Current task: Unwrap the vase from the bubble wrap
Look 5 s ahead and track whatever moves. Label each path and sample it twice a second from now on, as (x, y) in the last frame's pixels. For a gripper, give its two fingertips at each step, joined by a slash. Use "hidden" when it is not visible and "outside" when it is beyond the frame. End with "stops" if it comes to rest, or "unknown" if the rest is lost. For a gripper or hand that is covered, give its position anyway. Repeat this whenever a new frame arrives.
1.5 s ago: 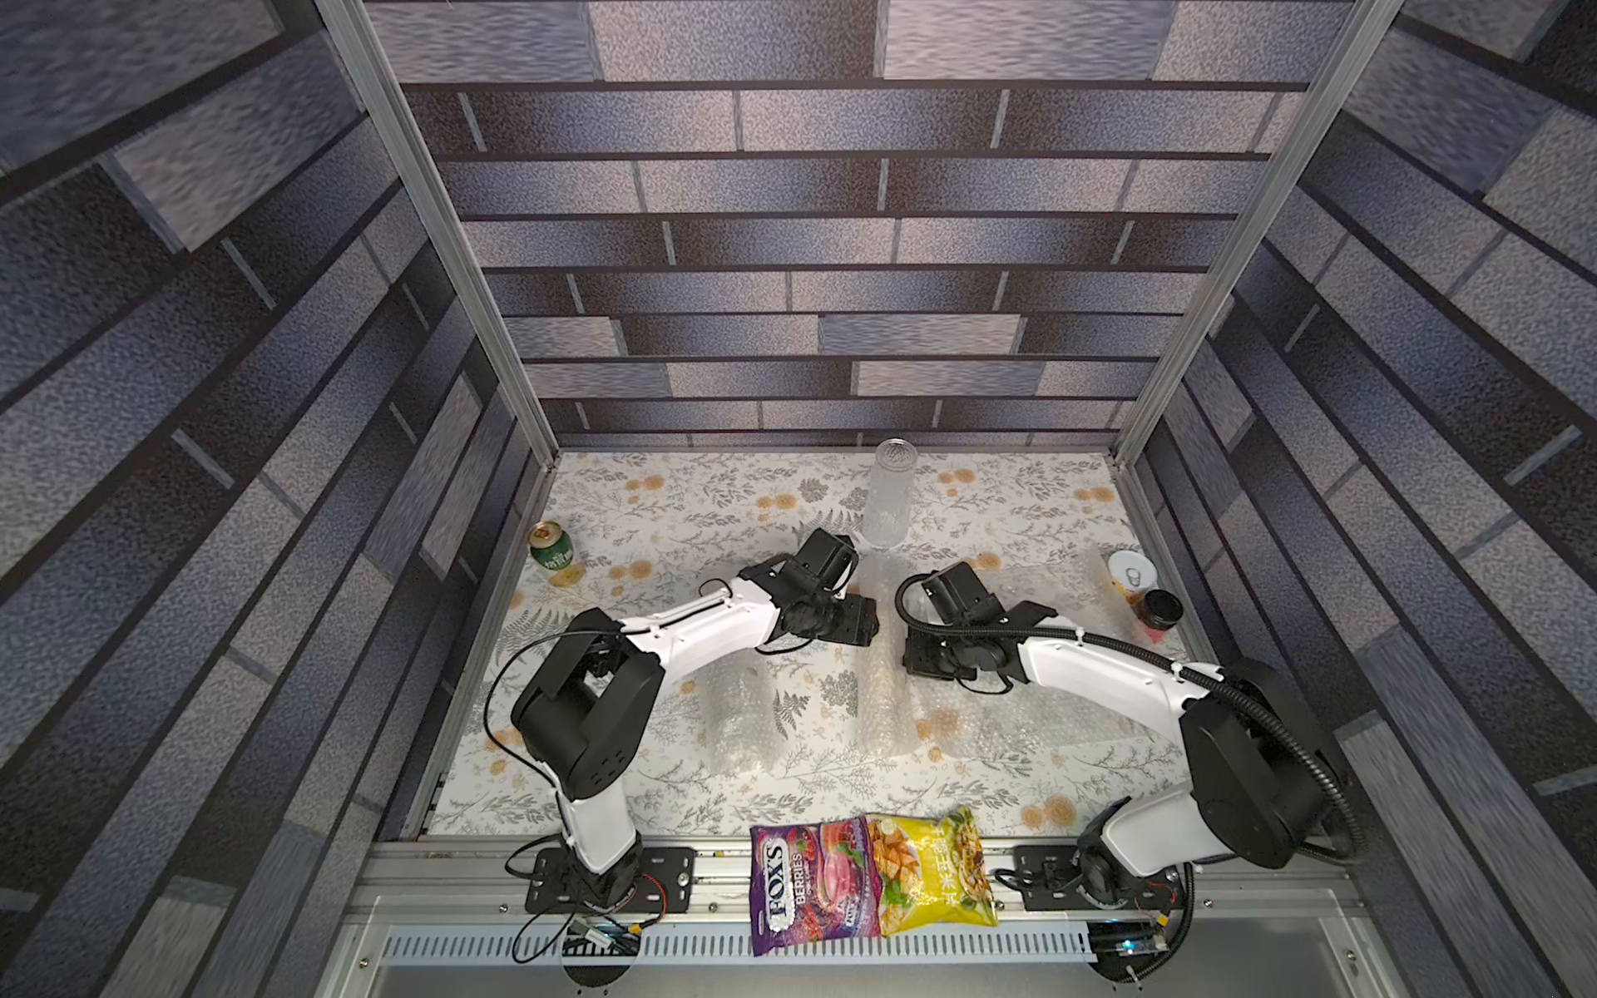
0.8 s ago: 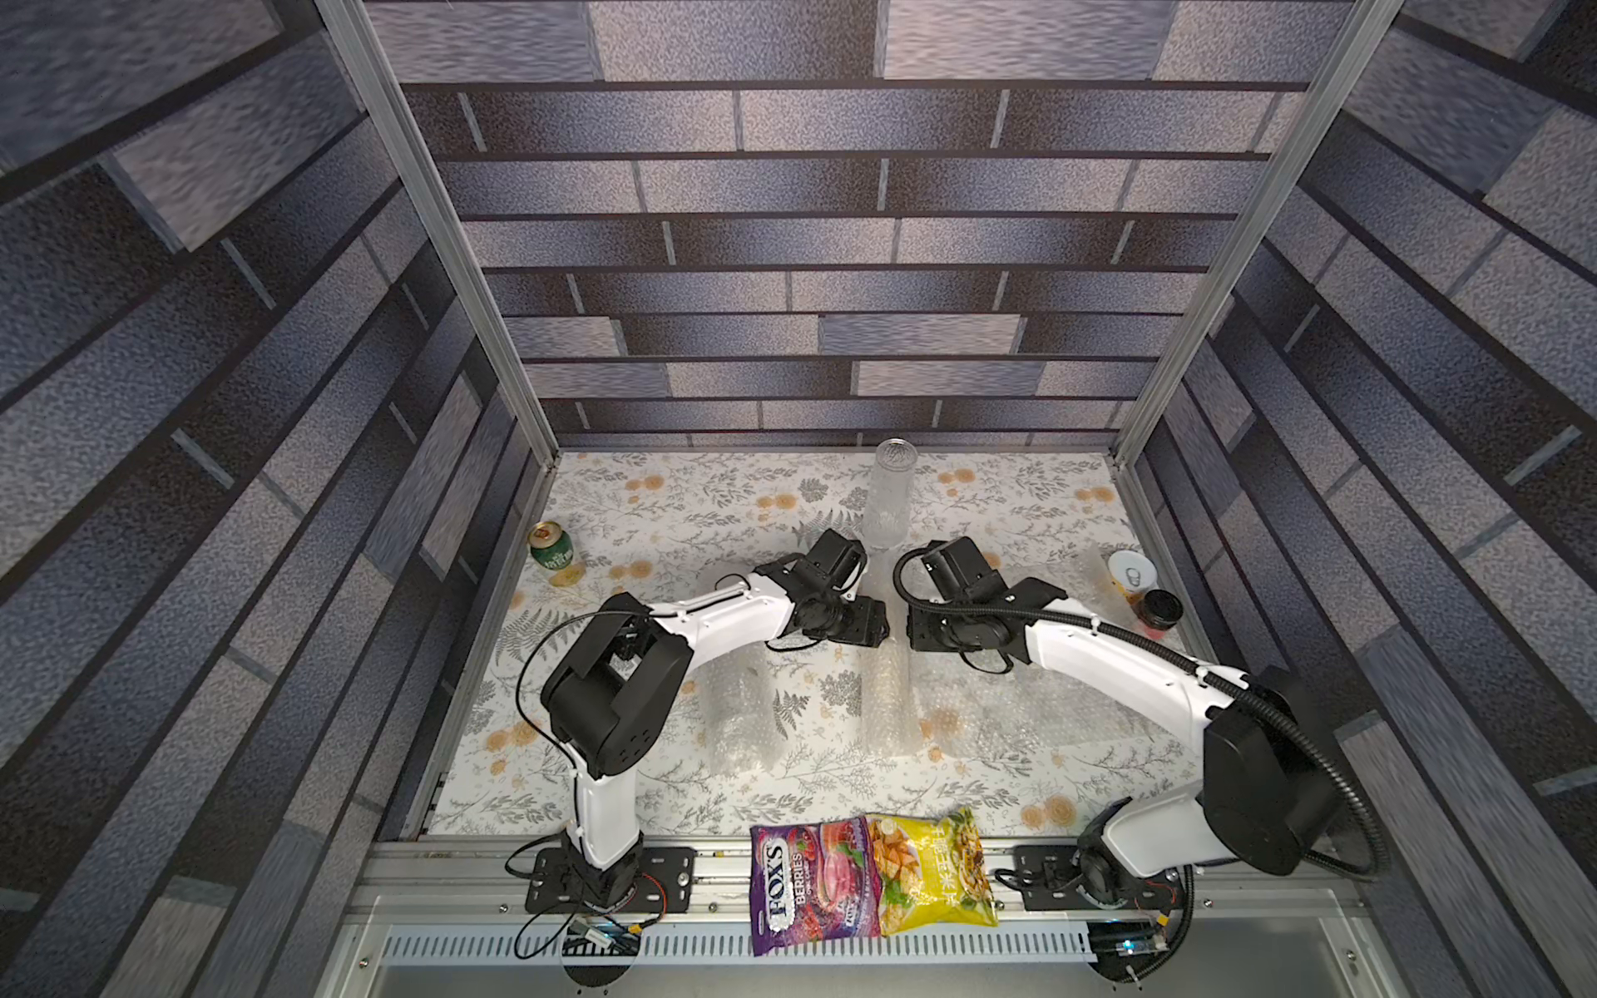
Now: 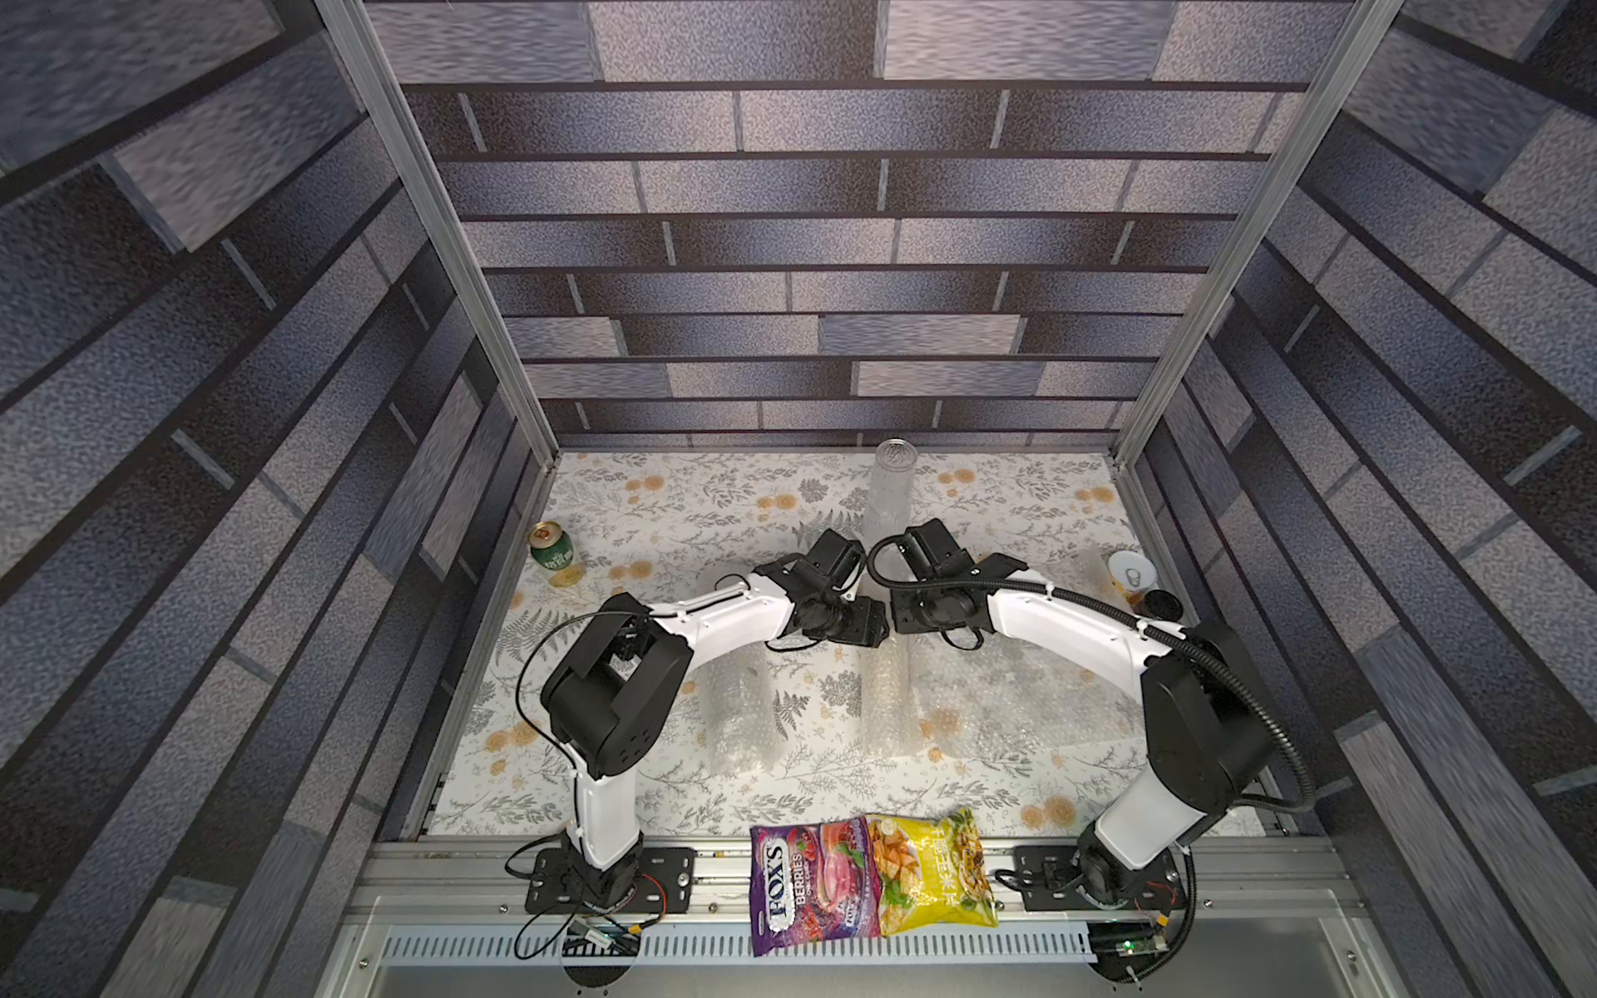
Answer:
robot's right gripper: (899, 616)/(908, 615) (902, 620)/(911, 619) (904, 629)/(912, 628) (898, 614)/(904, 613) (907, 611)/(908, 610) (916, 616)/(917, 616) (910, 625)/(919, 625) (912, 654)/(922, 654) (909, 665)/(919, 666) (912, 677)/(923, 678) (920, 679)/(921, 679)

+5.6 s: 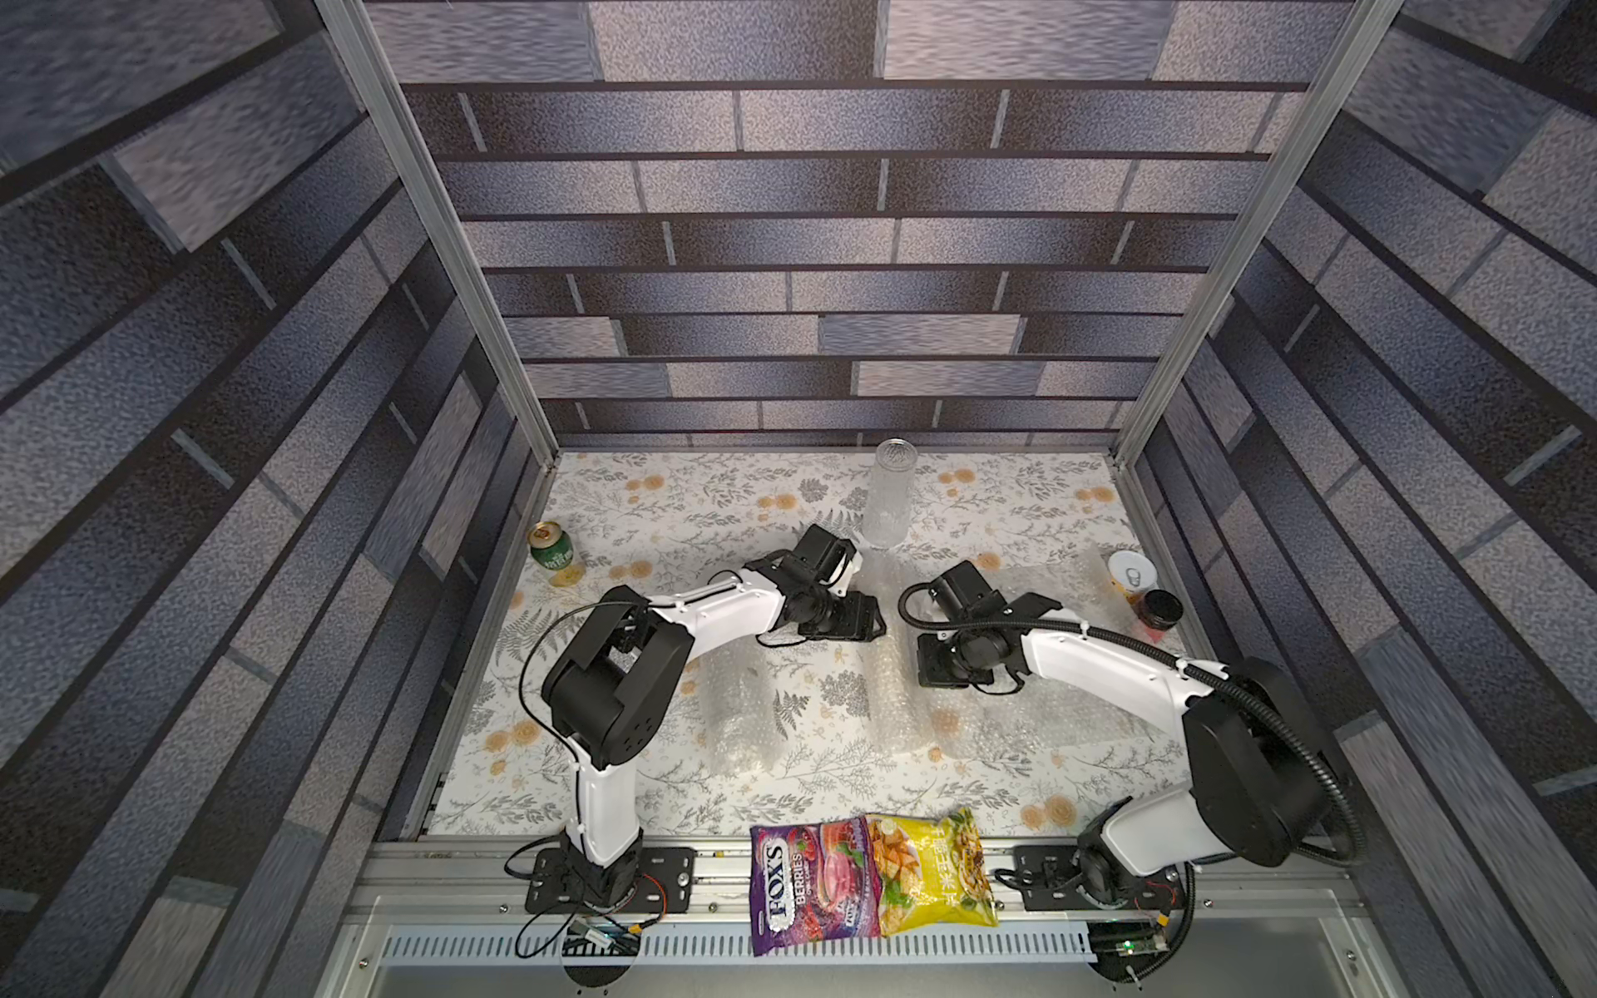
robot's right gripper: (923, 678)/(924, 678) (924, 680)/(925, 680) (925, 680)/(927, 680) (926, 683)/(927, 683) (924, 682)/(925, 682) (921, 677)/(922, 677) (913, 666)/(914, 666) (911, 664)/(912, 664) (921, 664)/(922, 664) (947, 668)/(948, 668) (981, 663)/(983, 663)

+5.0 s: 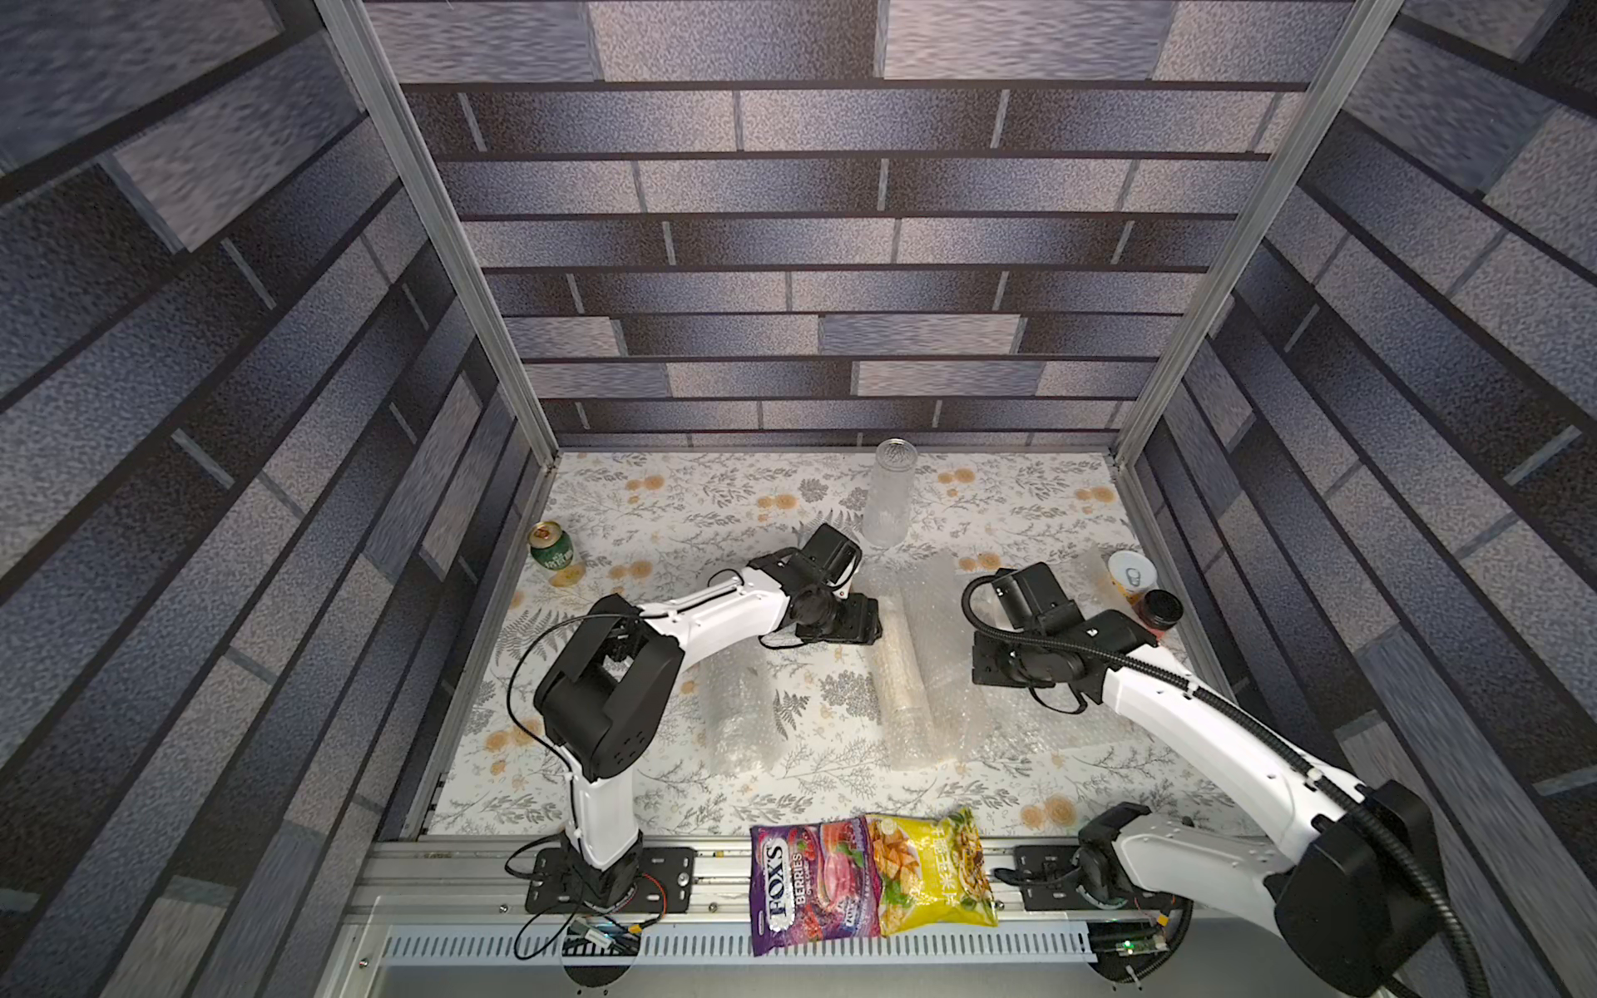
white ribbed vase: (896, 659) (886, 671) (878, 676) (885, 659) (880, 641) (859, 639) (849, 639) (871, 642) (898, 646) stops
bubble wrap sheet: (918, 659) (926, 661) (931, 661) (940, 658) (944, 653) (932, 650) (930, 651) (949, 653) (978, 654) (995, 654) (1003, 654)
robot's left gripper: (841, 633)/(881, 634) (852, 635)/(891, 637) (842, 641)/(880, 642) (866, 612)/(903, 613) (828, 612)/(865, 612) (814, 608)/(853, 607) (813, 622)/(852, 621) (806, 623)/(846, 621) (806, 623)/(846, 621) (788, 609)/(833, 607) (772, 599)/(820, 596)
robot's right gripper: (980, 663)/(982, 663) (994, 663)/(996, 663) (1006, 647)/(1007, 647) (1021, 640)/(1022, 640) (1034, 643)/(1036, 644) (1045, 648)/(1047, 648) (1054, 651)/(1055, 652) (1080, 651)/(1082, 651) (1107, 644)/(1109, 644) (1101, 628)/(1125, 639) (1084, 582)/(1125, 596)

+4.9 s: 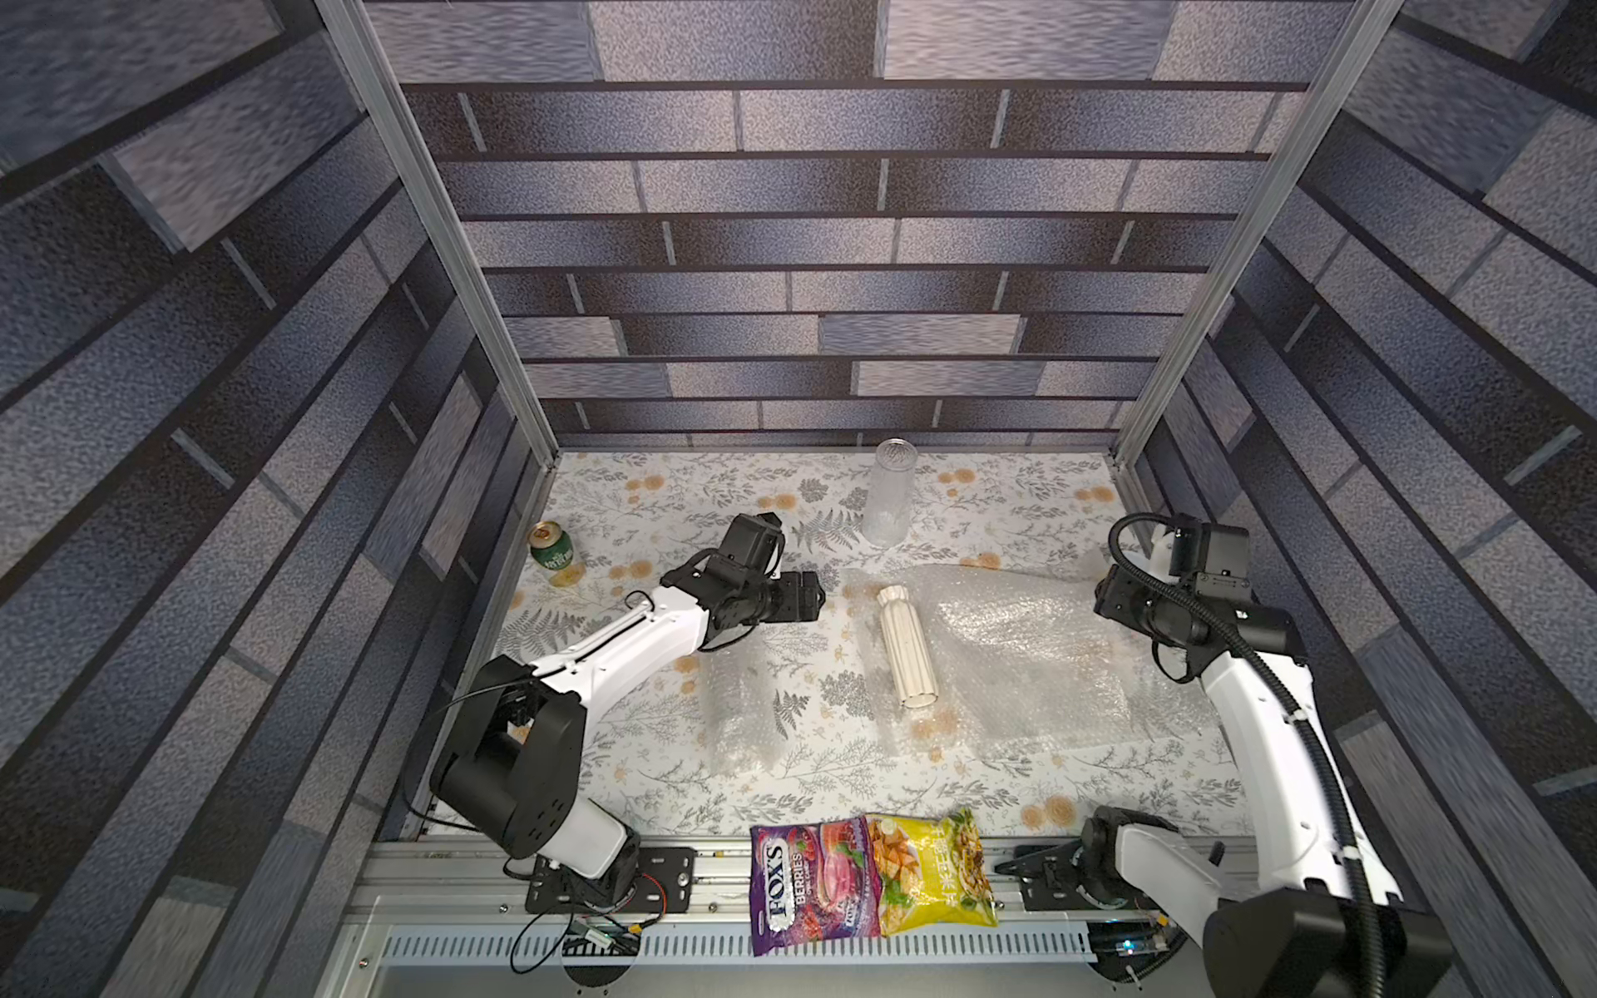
white ribbed vase: (906, 646) (906, 646) (906, 646) (906, 646) (906, 646) (906, 646) (908, 646) (910, 639) (913, 642) (885, 610) (855, 567)
robot's left gripper: (775, 600)/(822, 597) (751, 587)/(803, 581) (744, 595)/(796, 588) (739, 599)/(790, 591) (737, 598)/(788, 589) (737, 598)/(787, 589) (737, 599)/(787, 590) (741, 602)/(790, 592) (745, 604)/(794, 596) (746, 598)/(795, 589) (729, 590)/(776, 577)
robot's right gripper: (1096, 588)/(1136, 604) (960, 594)/(1001, 594) (881, 590)/(921, 584) (874, 591)/(914, 584) (873, 600)/(912, 593) (875, 600)/(911, 593) (880, 602)/(907, 596) (884, 575)/(913, 570) (890, 586)/(919, 581) (868, 557)/(898, 548) (824, 517)/(853, 504)

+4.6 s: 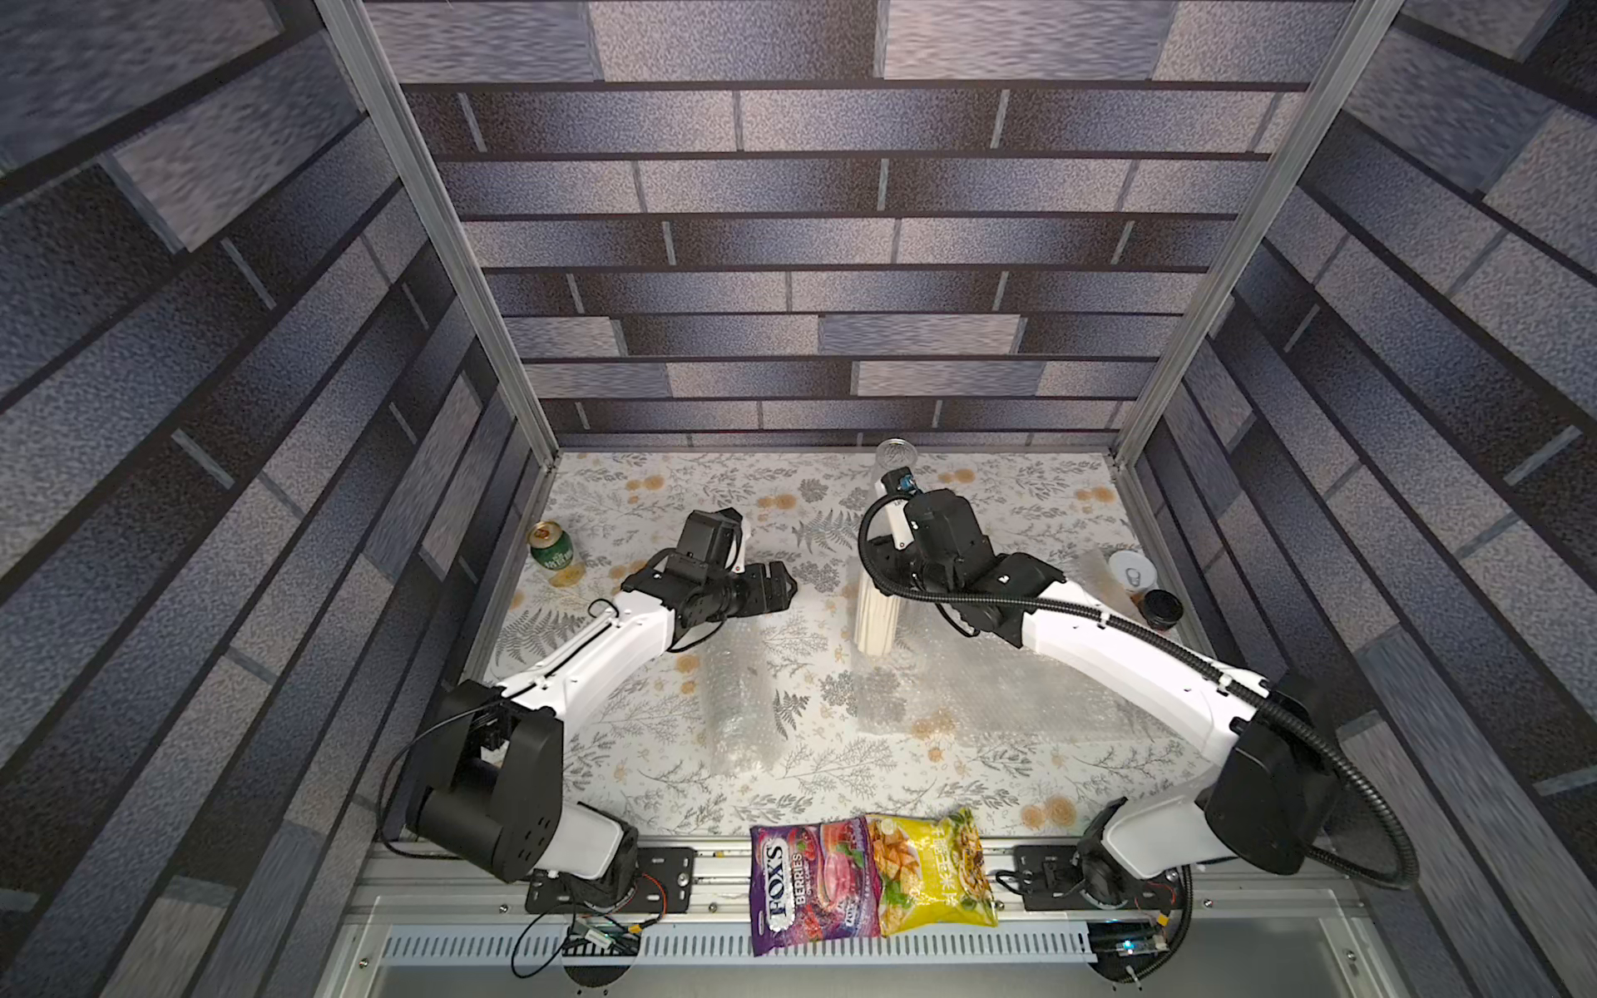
white ribbed vase: (878, 601) (849, 558) (820, 515) stops
robot's left gripper: (745, 596)/(794, 587) (725, 589)/(773, 576) (719, 587)/(766, 572) (713, 585)/(760, 569) (712, 585)/(759, 569) (712, 585)/(759, 569) (712, 586)/(759, 569) (712, 586)/(759, 569) (712, 586)/(759, 569) (705, 585)/(753, 569) (671, 621)/(709, 601)
robot's right gripper: (860, 549)/(890, 539) (816, 510)/(845, 497) (778, 469)/(806, 454) (783, 468)/(808, 454) (789, 453)/(815, 442) (790, 464)/(816, 452) (791, 463)/(820, 452) (790, 472)/(825, 458) (790, 464)/(828, 449) (795, 439)/(836, 421) (824, 457)/(857, 440)

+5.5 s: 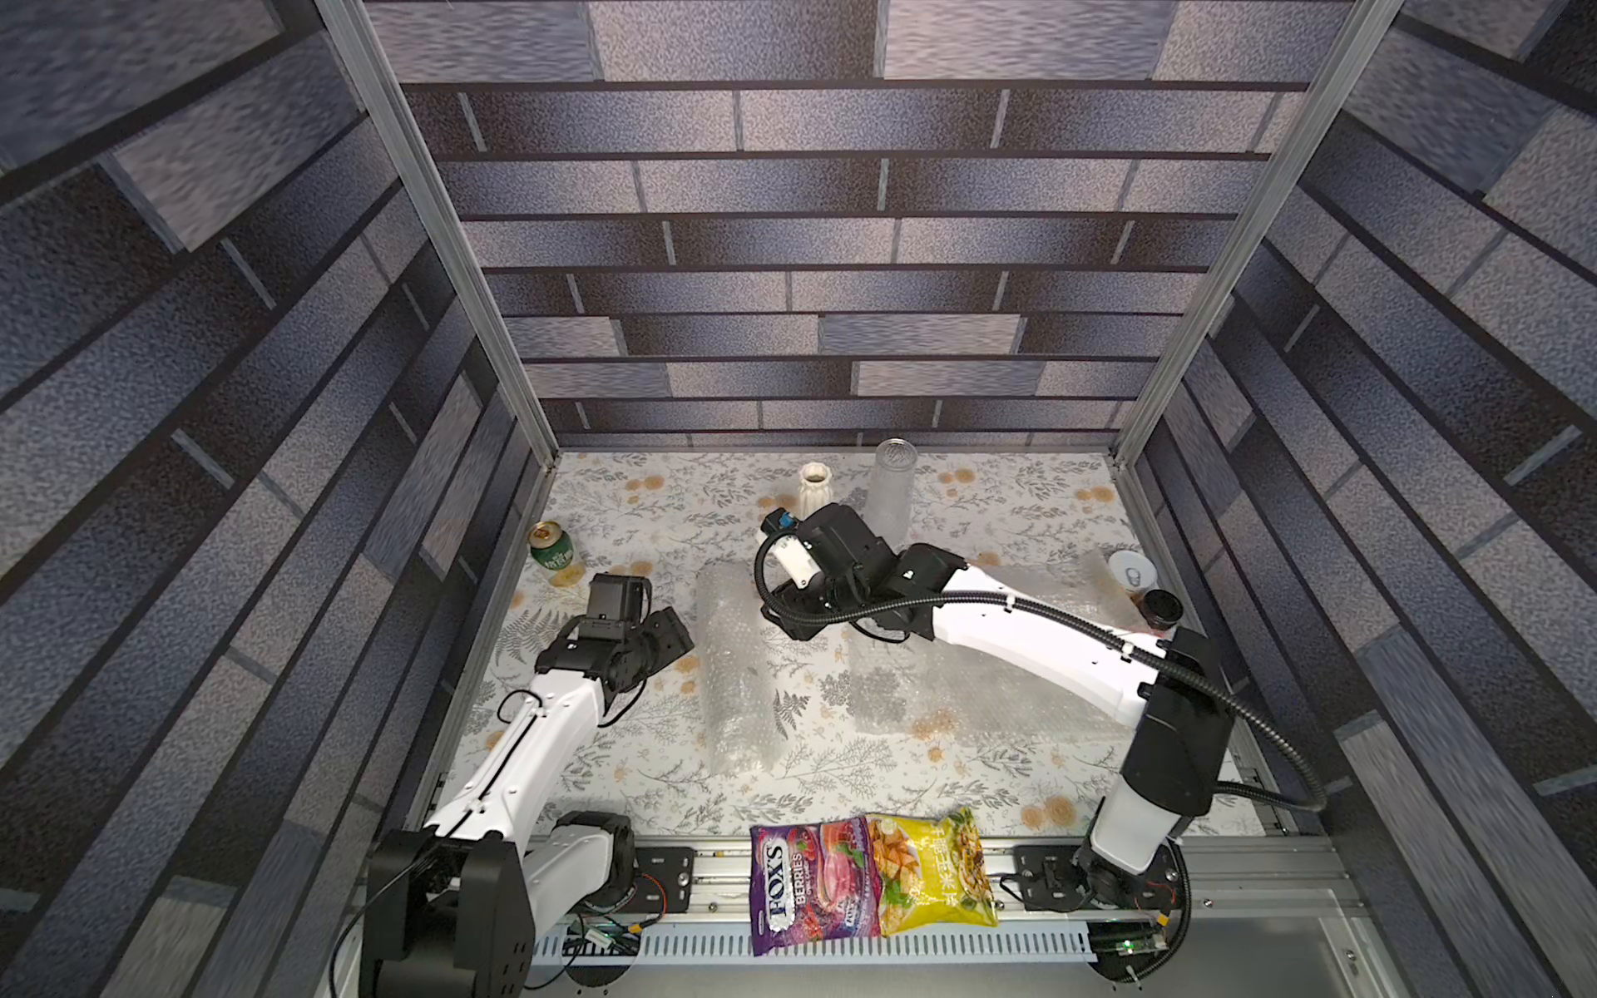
bubble-wrapped bundle: (736, 669) (736, 669) (736, 669) (739, 669) (753, 668) (782, 666) (794, 662) stops
robot's left gripper: (646, 659)/(685, 633) (637, 665)/(676, 636) (636, 666)/(674, 637) (643, 670)/(681, 641) (678, 674)/(717, 649) (711, 663)/(751, 644) (740, 648)/(779, 632) (754, 661)/(792, 645) stops
robot's right gripper: (765, 610)/(790, 593) (725, 652)/(749, 633) (729, 669)/(748, 653) (740, 663)/(750, 654) (766, 658)/(767, 657) (805, 650)/(806, 649) (816, 651)/(817, 650) (814, 650)/(815, 650) (827, 645)/(828, 645) stops

